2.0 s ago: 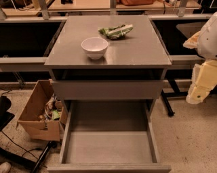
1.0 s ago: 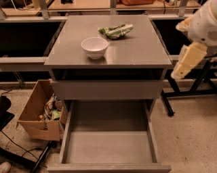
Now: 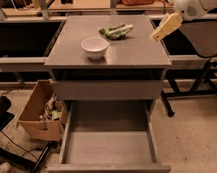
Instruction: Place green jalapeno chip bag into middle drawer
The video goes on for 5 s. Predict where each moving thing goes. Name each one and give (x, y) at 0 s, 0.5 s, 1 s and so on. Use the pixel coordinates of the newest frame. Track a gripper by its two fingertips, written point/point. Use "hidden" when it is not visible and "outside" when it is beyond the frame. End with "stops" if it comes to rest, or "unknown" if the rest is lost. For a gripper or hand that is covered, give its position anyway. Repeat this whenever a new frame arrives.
green jalapeno chip bag: (116, 32) (116, 32) (116, 32) (116, 32) (116, 32) (116, 32) (116, 32) (112, 31) (111, 29) (110, 27) (108, 21)
robot gripper with yellow fingers: (152, 39)/(164, 0) (136, 36)/(152, 2) (120, 33)/(141, 4) (112, 30)/(135, 7) (106, 31)/(131, 11) (106, 34)/(128, 18) (106, 36)/(126, 22) (110, 32)/(120, 25) (114, 30)/(117, 27) (114, 27)/(116, 24) (112, 19)/(114, 16)

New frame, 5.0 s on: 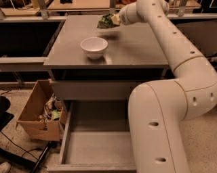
green jalapeno chip bag: (108, 21) (113, 10) (127, 1) hidden hidden hidden (168, 85) (163, 96) (157, 100) (145, 111) (129, 125)
robot gripper with yellow fingers: (112, 19)/(114, 16) (112, 8)/(114, 4) outside outside outside outside (180, 87)/(182, 82) (172, 99)/(174, 95) (164, 103)/(167, 99) (151, 115)/(153, 111) (135, 127)/(137, 124)

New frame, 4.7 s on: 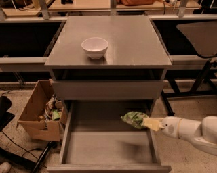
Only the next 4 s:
green jalapeno chip bag: (136, 120) (125, 128) (122, 131) (124, 132) (125, 137) (126, 144) (127, 150) stops
robot gripper with yellow fingers: (143, 123)/(145, 119) (131, 129)/(133, 126) (126, 131)/(129, 128) (125, 131)/(129, 127) (125, 132)/(131, 124) (126, 132)/(134, 120) (126, 132)/(136, 117) (142, 129)/(145, 107) (159, 137)/(155, 107)

